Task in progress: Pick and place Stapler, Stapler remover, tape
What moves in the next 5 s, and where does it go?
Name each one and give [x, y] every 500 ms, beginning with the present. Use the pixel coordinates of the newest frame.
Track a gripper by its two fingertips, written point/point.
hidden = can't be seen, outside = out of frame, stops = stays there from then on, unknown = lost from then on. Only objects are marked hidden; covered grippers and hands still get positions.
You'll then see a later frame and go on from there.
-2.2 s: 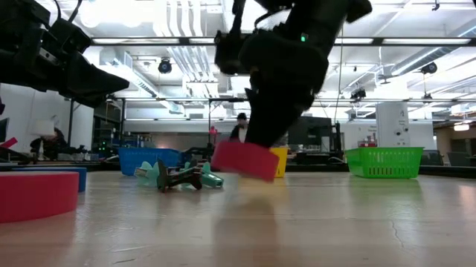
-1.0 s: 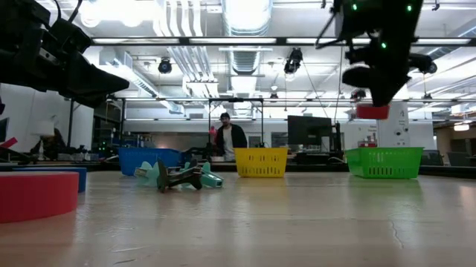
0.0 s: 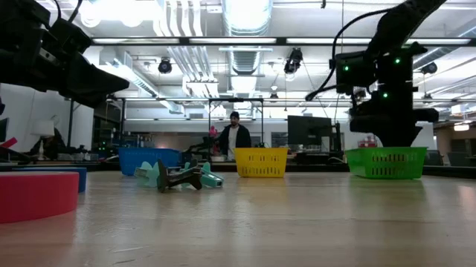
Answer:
robot's left gripper: [124, 91]/[122, 90] [124, 91]/[122, 90] [124, 91]/[122, 90] [124, 91]/[122, 90] [126, 88]/[125, 87] [132, 59]/[131, 56] [128, 36]/[124, 22] outside [77, 98]/[31, 62] [45, 162]/outside [27, 164]/outside
robot's right gripper: [394, 164]/[397, 163] [394, 168]/[398, 166] [369, 146]/[381, 144] [335, 101]/[342, 107] [333, 74]/[333, 75] [327, 103]/[327, 103] [325, 105]/[325, 105] [322, 102]/[322, 102] [322, 102]/[322, 102] [320, 99]/[320, 99] [319, 99]/[319, 99]

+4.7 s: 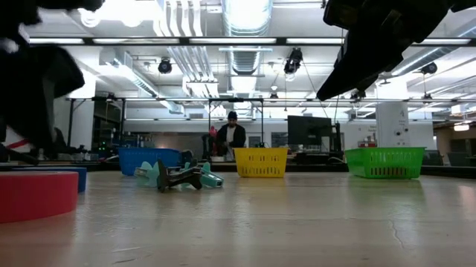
red tape roll: [31, 197] [31, 197] [84, 176] [190, 50] hidden hidden hidden hidden hidden hidden hidden
robot's left gripper: [48, 132]/outside [29, 184]/outside [79, 169]/[75, 169] [202, 40]/[203, 38] outside outside outside outside outside outside outside
robot's right gripper: [320, 98]/[319, 99] [319, 98]/[319, 99] [315, 94]/[315, 94] [312, 31]/[310, 35] outside/[280, 39] outside/[272, 9] outside outside outside outside outside

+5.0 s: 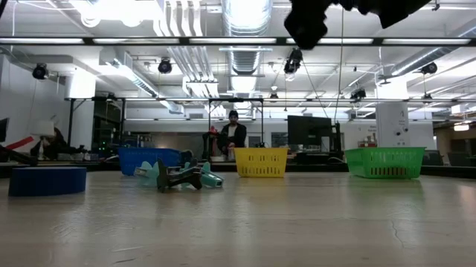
red tape roll: hidden hidden [359, 116] [377, 145] [380, 156] [381, 159] stops
blue tape roll: [48, 181] [48, 181] [48, 181] [48, 181] [48, 181] [48, 181] [48, 181] [48, 181] [69, 163] [95, 140] [148, 79]
robot's left gripper: outside outside outside outside outside outside [177, 42]/[179, 33] [81, 133]/[75, 134] [62, 163]/[52, 168] [67, 166]/[66, 167] [152, 77]/[152, 76]
robot's right gripper: outside [323, 77]/[329, 97] [345, 116]/[361, 121] [366, 148]/[382, 148] [371, 160]/[386, 157] [365, 141]/[382, 139] [348, 103]/[365, 109] [338, 78]/[352, 91] [338, 79]/[350, 92] [330, 71]/[340, 86] [318, 22]/[314, 51]

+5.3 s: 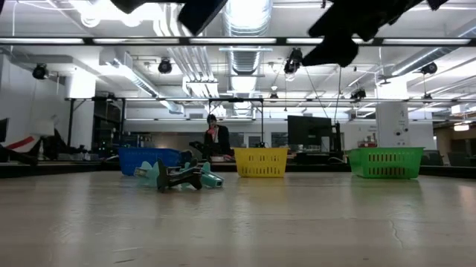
blue tape roll: [204, 9] hidden hidden hidden hidden hidden hidden hidden hidden [345, 84] [374, 128]
robot's left gripper: [205, 2]/outside outside outside outside outside outside outside outside outside outside outside
robot's right gripper: [312, 38]/[305, 65] [266, 3]/[258, 35] outside outside outside outside outside outside [294, 9]/[293, 12] [350, 83]/[351, 83] [382, 126]/[384, 126]

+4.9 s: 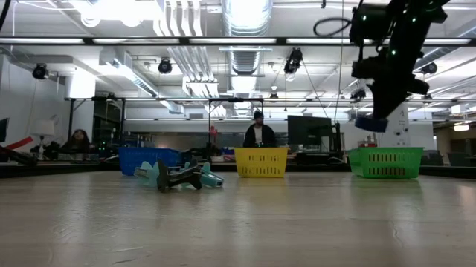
blue tape roll: [371, 124] [385, 144] [391, 153] stops
black staple remover: [178, 177] [178, 177] [178, 177] [178, 177] [178, 177] [178, 177] [178, 177] [178, 177] [178, 177] [178, 177] [167, 179]
robot's left gripper: outside outside outside outside [207, 26]/[213, 11] [171, 91]/[163, 92] [160, 126]/[140, 137] [171, 144]/[150, 161] [170, 146]/[154, 159] [167, 151]/[157, 159] [163, 157]/[161, 159]
robot's right gripper: [375, 120]/[376, 120] [389, 142]/[391, 142] [393, 153]/[394, 153] [386, 144]/[393, 142] [365, 109]/[374, 114] [342, 77]/[345, 88] [332, 62]/[332, 75] [330, 61]/[330, 74] [328, 60]/[328, 72] [329, 65]/[329, 75] [329, 66]/[329, 74]

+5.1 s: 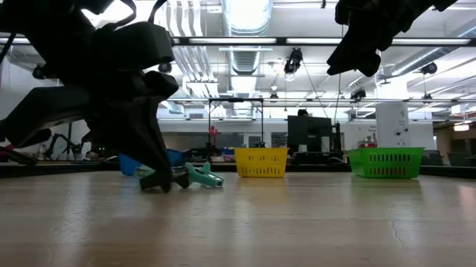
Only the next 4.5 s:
black staple remover: [165, 179] [185, 143] [168, 117] [153, 122] [159, 138] hidden hidden hidden hidden hidden
robot's left gripper: [164, 157]/[162, 159] [189, 124]/[189, 125] [176, 92]/[177, 92] [159, 105]/[159, 105] [162, 124]/[162, 124] [156, 135]/[157, 135] [154, 134]/[158, 135] [166, 127]/[176, 124] [159, 118]/[166, 111] [148, 133]/[154, 124]
robot's right gripper: [329, 66]/[329, 74] [330, 72]/[330, 78] [331, 80]/[331, 85] [323, 56]/[323, 59] [324, 50]/[324, 52] stops

